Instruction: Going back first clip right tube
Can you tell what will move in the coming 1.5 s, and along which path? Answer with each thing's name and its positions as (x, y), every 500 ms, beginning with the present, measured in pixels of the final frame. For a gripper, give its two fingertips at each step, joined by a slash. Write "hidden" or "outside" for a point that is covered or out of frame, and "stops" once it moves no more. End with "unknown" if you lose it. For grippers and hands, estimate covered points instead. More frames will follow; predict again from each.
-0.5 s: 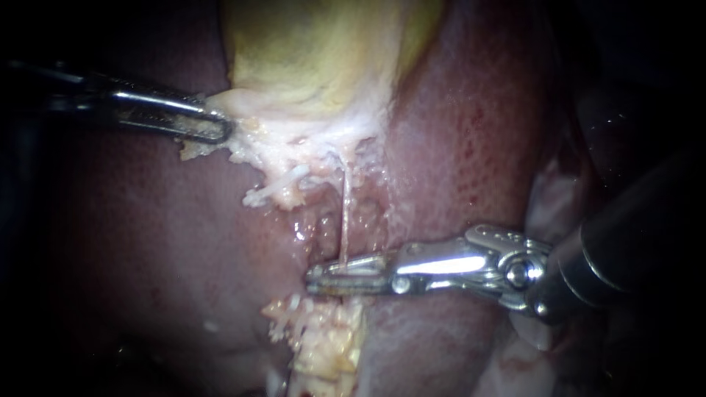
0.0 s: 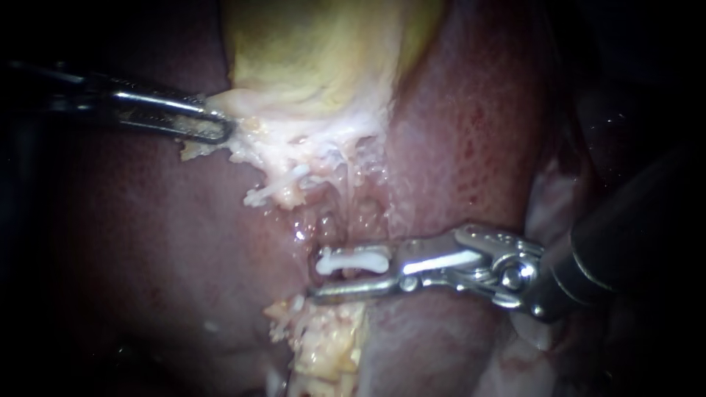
left gripper: (233, 126)/(228, 136) (232, 126)/(228, 136) (232, 128)/(227, 138) (259, 146)/(254, 156)
right gripper: (317, 253)/(312, 296) (366, 220)/(358, 275) (420, 193)/(417, 257) (426, 194)/(423, 259)

